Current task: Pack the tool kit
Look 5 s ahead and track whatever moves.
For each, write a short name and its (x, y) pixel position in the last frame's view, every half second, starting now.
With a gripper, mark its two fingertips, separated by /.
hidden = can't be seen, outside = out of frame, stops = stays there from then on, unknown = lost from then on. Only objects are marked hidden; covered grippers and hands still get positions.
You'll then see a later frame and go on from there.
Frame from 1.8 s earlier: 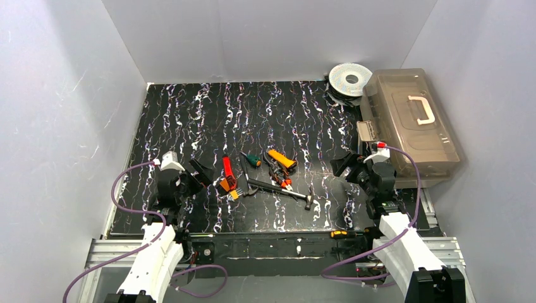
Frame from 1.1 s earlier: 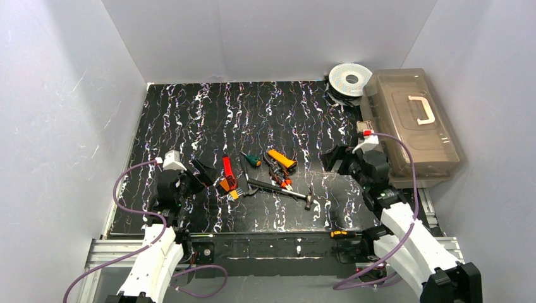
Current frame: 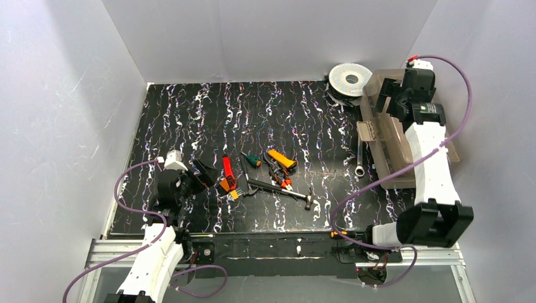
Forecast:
translucent brown toolbox: (409, 128) (406, 128) (403, 128) (402, 129) (405, 131) (405, 131) (405, 131) (405, 131) (403, 131) (402, 131) (389, 134)
silver wrench: (360, 151) (360, 151) (360, 151) (360, 151) (360, 151) (360, 151) (360, 151) (360, 151) (359, 151) (359, 151) (346, 150)
robot's left gripper: (202, 177)/(219, 171) (202, 177)/(219, 171) (225, 175)/(243, 173) (283, 154)/(299, 152) (314, 146)/(326, 141) (298, 148)/(313, 148) (281, 168)/(296, 170) (273, 176)/(287, 185) stops
robot's right gripper: (383, 105)/(411, 112) (386, 116)/(400, 118) (375, 117)/(386, 118) (374, 117)/(388, 119) (380, 122)/(404, 127) (426, 77)/(427, 78) (441, 112)/(441, 112) (449, 116)/(449, 116) (414, 105)/(414, 105) (414, 111)/(414, 111) (394, 117)/(394, 117)

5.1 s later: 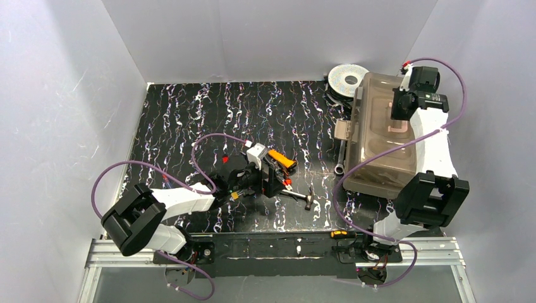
translucent brown toolbox: (387, 135) (374, 135) (370, 136) (370, 136) (359, 132) (326, 135) (314, 139) (321, 140) (324, 140) stops
white spool: (348, 82) (348, 82) (348, 82) (348, 82) (344, 81) (328, 82) (322, 83) stops
black-handled hammer: (281, 192) (281, 192) (281, 192) (281, 192) (281, 192) (274, 192) (267, 193) stops
silver wrench: (343, 150) (334, 148) (332, 147) (332, 147) (323, 148) (289, 152) (276, 154) stops
orange utility knife: (282, 159) (282, 159) hidden hidden hidden (269, 161) stops
robot's left gripper: (270, 176)/(285, 187) (270, 174)/(285, 185) (288, 160)/(304, 169) (305, 160)/(321, 165) (299, 154)/(316, 160) (271, 145)/(292, 150) (265, 144)/(286, 149) (263, 142)/(285, 147) (262, 140)/(284, 145) (271, 133)/(292, 138) (280, 132)/(301, 136)
robot's right gripper: (395, 117)/(395, 117) (385, 121)/(389, 122) (399, 116)/(421, 125) (391, 118)/(408, 127) (368, 112)/(385, 116) (327, 112)/(343, 111) (324, 118)/(341, 114) (333, 114)/(344, 108) (343, 102)/(358, 98) (335, 114)/(352, 112) (330, 119)/(346, 121)

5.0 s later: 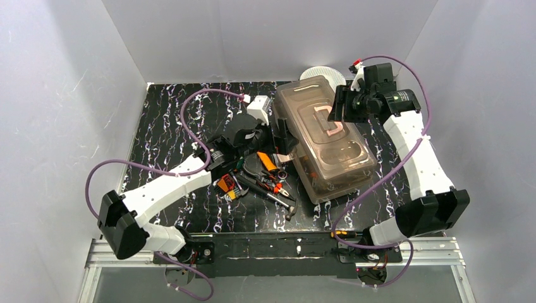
translucent brown toolbox: (325, 140) (325, 140) (325, 140) (333, 140) (338, 139) (340, 138) (333, 139) (321, 143) stops
robot's left gripper: (277, 135)/(298, 140) (284, 126)/(306, 130) (293, 124)/(315, 126) (293, 124)/(315, 127) (290, 122)/(312, 124) (296, 122)/(317, 123) (290, 122)/(308, 117) (285, 122)/(304, 118) (301, 109)/(320, 109) (328, 124)/(348, 125) (327, 127)/(350, 126)
robot's right gripper: (329, 118)/(345, 119) (339, 121)/(353, 123) (332, 123)/(350, 121) (345, 118)/(362, 114) (363, 105)/(381, 99) (364, 107)/(385, 111) (343, 124)/(355, 130) (337, 141)/(350, 146) (345, 131)/(360, 138) (359, 129)/(373, 138) (377, 137)/(387, 149)

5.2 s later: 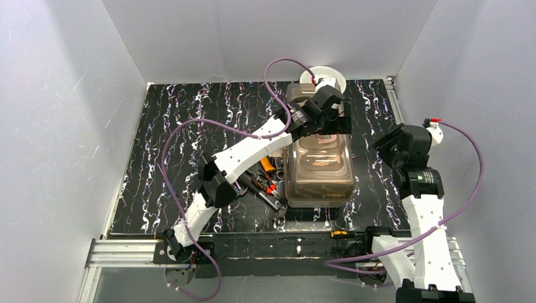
robot's left gripper: (328, 127)/(351, 127) (331, 128)/(353, 126) (337, 127)/(353, 122) (338, 126)/(353, 122) (335, 124)/(349, 119) (280, 105)/(296, 100) (256, 133)/(275, 131) (248, 137)/(268, 136) (245, 140)/(266, 139) stops
robot's right gripper: (378, 138)/(388, 150) (385, 142)/(393, 154) (359, 138)/(368, 145) (340, 130)/(346, 135) (339, 125)/(341, 127) (334, 120)/(336, 121) (325, 118)/(329, 120) (330, 113)/(331, 113) (325, 111)/(333, 114) (328, 116)/(329, 116) (338, 110)/(339, 111)

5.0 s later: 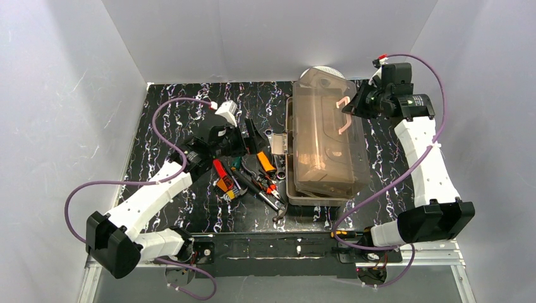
translucent brown toolbox: (327, 139) (328, 138) (329, 138) (327, 138) (322, 138) (323, 141) (329, 144) (338, 144) (344, 145) (347, 147) (348, 147)
orange utility knife: (265, 162) (265, 162) hidden hidden hidden hidden (256, 155) hidden hidden hidden hidden
red and black pliers: (270, 187) (270, 187) (270, 187) (267, 187) (256, 187) stops
robot's left gripper: (248, 145)/(268, 144) (264, 170)/(283, 168) (274, 171)/(290, 170) (286, 169)/(286, 169) (263, 164)/(264, 164) (257, 163)/(257, 163) (258, 165)/(259, 165) (265, 165)/(266, 165) (276, 167)/(277, 167) (280, 169)/(280, 169) (274, 174)/(281, 172)
robot's right gripper: (346, 109)/(347, 110) (351, 110)/(351, 111) (353, 110)/(354, 111) (364, 113)/(365, 113) (370, 121)/(371, 122) (382, 122)/(392, 133) (382, 117)/(393, 129) (382, 118)/(394, 132) (388, 119)/(403, 131) (403, 121)/(419, 139) (417, 115)/(437, 135)

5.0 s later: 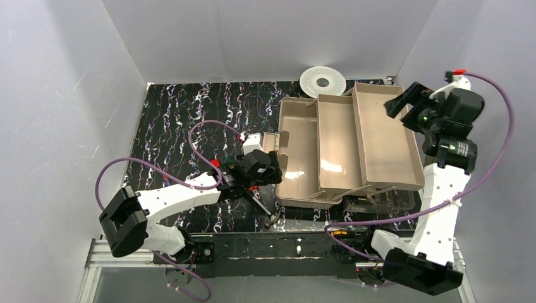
black-handled hammer: (255, 199) (255, 199) (255, 199) (255, 199) (249, 195) (239, 181) (255, 160) (286, 148) (300, 161) stops
robot's left gripper: (262, 173)/(281, 172) (236, 166)/(257, 165) (231, 190)/(251, 183) (240, 198)/(255, 188) (248, 193)/(250, 192) (233, 165)/(235, 165) (266, 144)/(269, 144) (298, 146)/(300, 146) (300, 155)/(313, 157) (274, 142)/(298, 149) (231, 172)/(256, 173)
robot's right gripper: (387, 102)/(408, 114) (313, 134)/(333, 132) (288, 171)/(308, 165) (295, 164)/(315, 161) (296, 166)/(316, 163) (300, 163)/(320, 161) (317, 157)/(338, 156) (327, 159)/(348, 159) (329, 161)/(350, 161) (317, 164)/(339, 163) (309, 165)/(329, 164)

